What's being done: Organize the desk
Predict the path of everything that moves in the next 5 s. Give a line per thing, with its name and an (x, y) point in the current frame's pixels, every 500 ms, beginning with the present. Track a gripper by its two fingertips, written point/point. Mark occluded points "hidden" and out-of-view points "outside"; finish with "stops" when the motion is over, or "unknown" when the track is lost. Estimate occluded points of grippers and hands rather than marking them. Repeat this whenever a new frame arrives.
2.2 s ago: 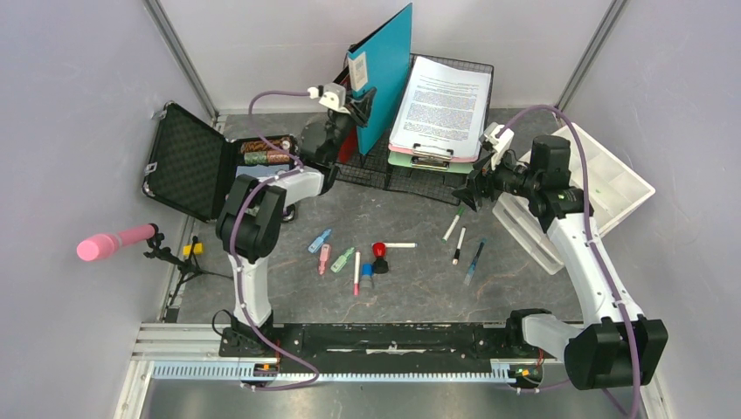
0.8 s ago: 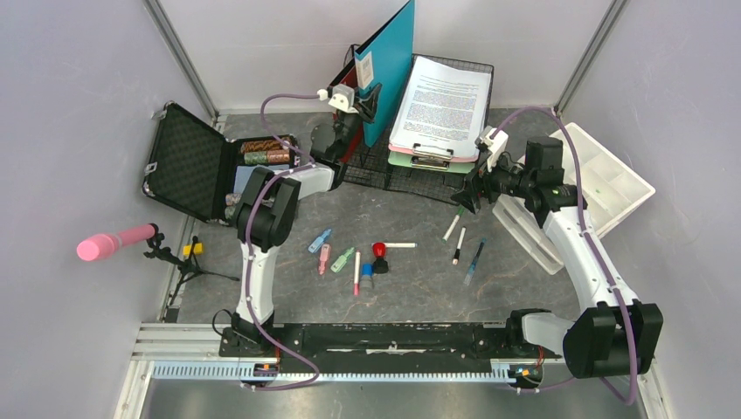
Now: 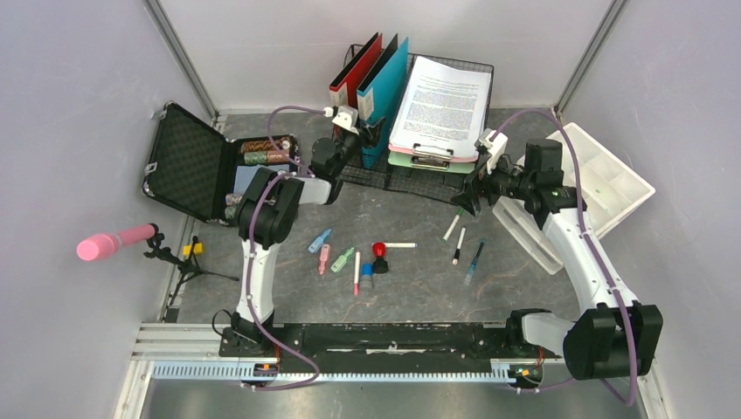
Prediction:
blue binder: (382, 100) (382, 100) (382, 100) (382, 100) (382, 100) (381, 98) (382, 100) (386, 103) (379, 100) (361, 95) (353, 94)
red binder: (354, 97) (354, 97) (354, 97) (354, 97) (354, 97) (352, 95) (353, 98) (356, 101) (348, 99) (328, 90) (309, 87)
black wire desk rack: (411, 128) (411, 128) (411, 128) (411, 128) (411, 128) (409, 126) (411, 127) (414, 127) (405, 123) (389, 118) (384, 118)
clipboards with papers: (441, 112) (441, 112) (441, 112) (441, 112) (441, 112) (439, 110) (442, 111) (445, 112) (435, 107) (417, 102) (411, 102)
robot's left gripper: (369, 109)/(385, 116) (347, 100)/(376, 115) (306, 154)/(338, 169) (302, 187)/(332, 204) (305, 186)/(334, 202) (301, 186)/(331, 201) (304, 187)/(332, 203) (303, 184)/(332, 200) (302, 180)/(331, 197) stops
robot's right gripper: (451, 197)/(470, 173) (459, 194)/(481, 169) (469, 196)/(496, 173) (465, 188)/(490, 171) (464, 176)/(480, 165) (466, 174)/(471, 169) (468, 174)/(473, 169) (480, 175)/(484, 171) (475, 166)/(478, 162) (448, 167)/(448, 163) (446, 174)/(446, 174)

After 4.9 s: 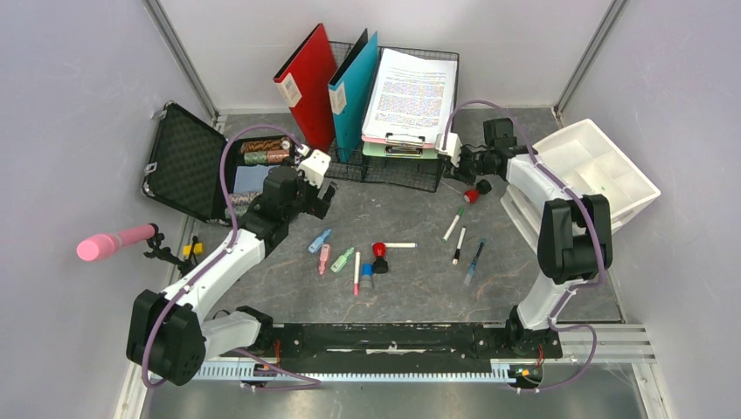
white drawer organizer: (580, 191) (580, 191) (580, 191) (580, 191) (580, 191) (580, 191) (567, 194) (552, 197) (531, 199) (516, 197) (531, 197)
red and black stamp: (477, 191) (477, 192) (477, 192) (477, 192) (478, 192) (480, 194) (480, 194) (478, 194) (471, 191) hidden (452, 170)
robot's left gripper: (299, 178)/(328, 195) (299, 179)/(328, 195) (299, 179)/(328, 195) (300, 178)/(329, 194) (304, 178)/(333, 195) (306, 179)/(334, 197) (307, 182)/(335, 200) (309, 179)/(337, 197) (315, 176)/(343, 194) stops
robot's right gripper: (444, 174)/(444, 174) (444, 186)/(450, 173) (447, 164)/(454, 156) (466, 160)/(484, 145) (512, 162)/(539, 144) (519, 183)/(539, 169) (522, 179)/(526, 176) (508, 184)/(509, 183) (487, 184)/(488, 183) (473, 183)/(474, 183) (495, 182)/(496, 181)

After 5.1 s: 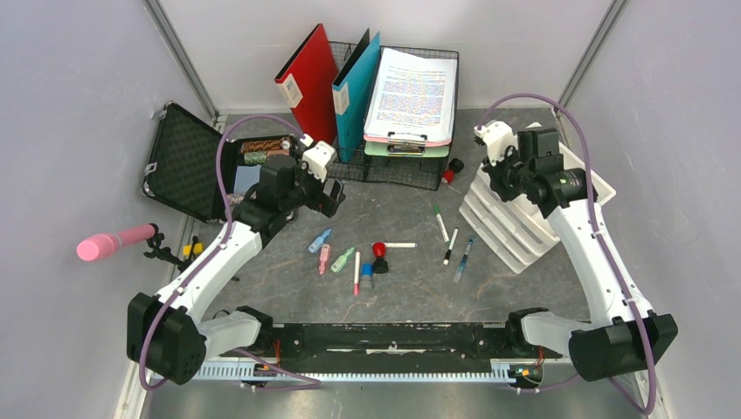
white drawer organizer: (535, 197) (527, 196) (515, 198) (514, 198) (514, 198) (514, 199) (513, 201) (511, 208) (506, 211) (505, 212) (498, 213)
green-capped white marker: (441, 223) (441, 223) (441, 223) (441, 223) (441, 223) (441, 223) (439, 223) (438, 223) (434, 223) (432, 223) (424, 224)
black-capped white marker: (450, 247) (450, 247) (449, 249) (449, 249) (449, 249) (449, 249) (448, 251) (447, 251) (446, 252) (446, 252) (438, 256)
blue pen: (463, 260) (463, 260) (459, 263) (459, 263) (459, 263) (458, 263) (458, 264) (456, 265) (455, 265) (454, 265) (446, 267)
robot's left gripper: (318, 177)/(345, 195) (322, 179)/(347, 197) (330, 185)/(354, 204) (389, 199)/(408, 218) (442, 212)/(462, 222) (454, 230)/(475, 234) (462, 230)/(481, 230) (469, 231)/(484, 226) (473, 227)/(481, 221) (472, 228)/(476, 221) (464, 229)/(467, 222)
robot's right gripper: (494, 184)/(495, 183) (479, 187)/(481, 186) (470, 190)/(471, 189) (464, 180)/(483, 166) (530, 154)/(558, 144) (571, 163)/(598, 153) (575, 169)/(585, 164) (572, 189)/(577, 187) (565, 206)/(569, 205) (567, 210)/(570, 208) (569, 214)/(570, 214)

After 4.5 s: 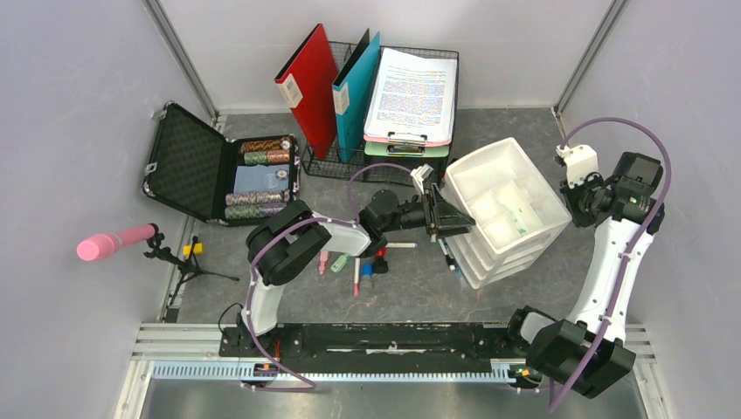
white drawer organizer: (505, 212) (498, 213) (498, 213) (502, 210) (502, 209) (502, 209) (504, 209) (509, 209) (515, 209) (520, 207) (522, 204)
robot's left gripper: (472, 228)/(475, 221) (464, 228)/(467, 222) (462, 228)/(465, 222) (466, 226)/(469, 220) (465, 226)/(468, 220) (463, 226)/(467, 221) (465, 224)/(469, 219) (470, 219)/(471, 213) (468, 220)/(468, 214) (461, 226)/(461, 221) (455, 230)/(457, 226)
robot's right gripper: (567, 210)/(570, 209) (569, 214)/(570, 214) (567, 210)/(568, 210) (572, 193)/(585, 187) (556, 194)/(577, 182) (539, 190)/(557, 178) (533, 182)/(544, 176) (539, 179)/(542, 177) (547, 181)/(550, 180) (556, 180)/(559, 179) (562, 177)/(565, 176)

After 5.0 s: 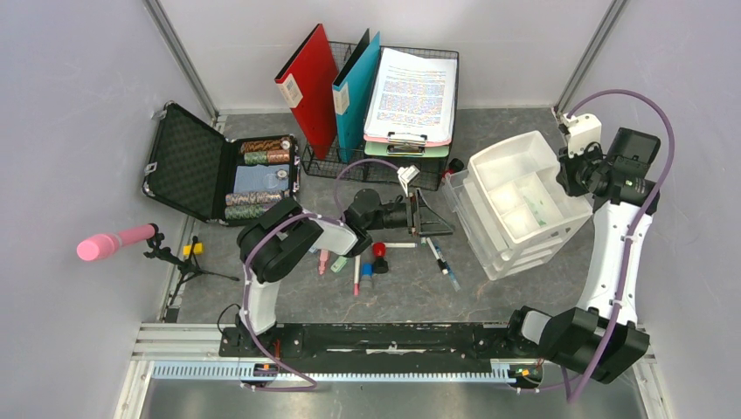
light blue highlighter: (318, 241) (318, 241) (319, 241) (321, 241) (325, 239) (329, 238) (333, 236) hidden hidden hidden hidden
robot's left gripper: (452, 230)/(455, 227) (391, 205)/(408, 212) (315, 217)/(337, 240) (297, 228)/(314, 251) (301, 237)/(313, 258) (315, 235)/(324, 250) (334, 233)/(338, 240) (404, 197)/(407, 205) (459, 208)/(457, 218) (462, 203)/(458, 212) (469, 195)/(460, 209)
robot's right gripper: (562, 176)/(565, 175) (558, 174)/(563, 172) (552, 173)/(566, 167) (550, 171)/(563, 165) (550, 170)/(563, 165) (550, 170)/(563, 165) (546, 172)/(559, 166) (539, 171)/(559, 163) stops

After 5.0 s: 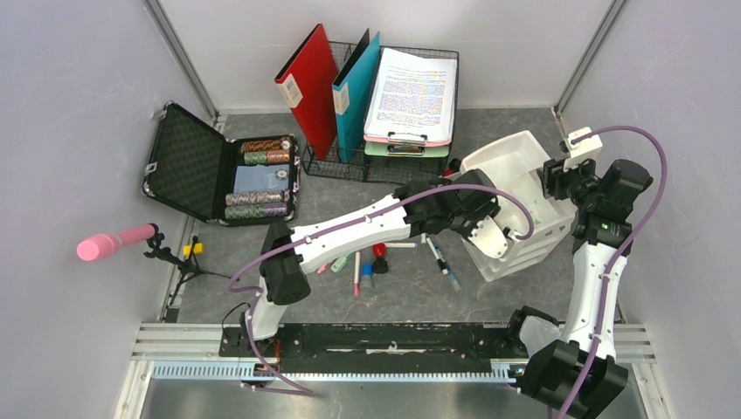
pink highlighter: (329, 259) (329, 259) (329, 259) hidden hidden hidden (340, 241) hidden hidden hidden hidden
robot's left gripper: (470, 194)/(460, 210) (467, 177)/(451, 211) (358, 194)/(366, 229) (312, 250)/(322, 280) (316, 250)/(324, 271) (319, 247)/(322, 256) (335, 225)/(337, 231) (398, 185)/(398, 194) (457, 183)/(453, 190) (467, 189)/(456, 201) (453, 166)/(438, 199)

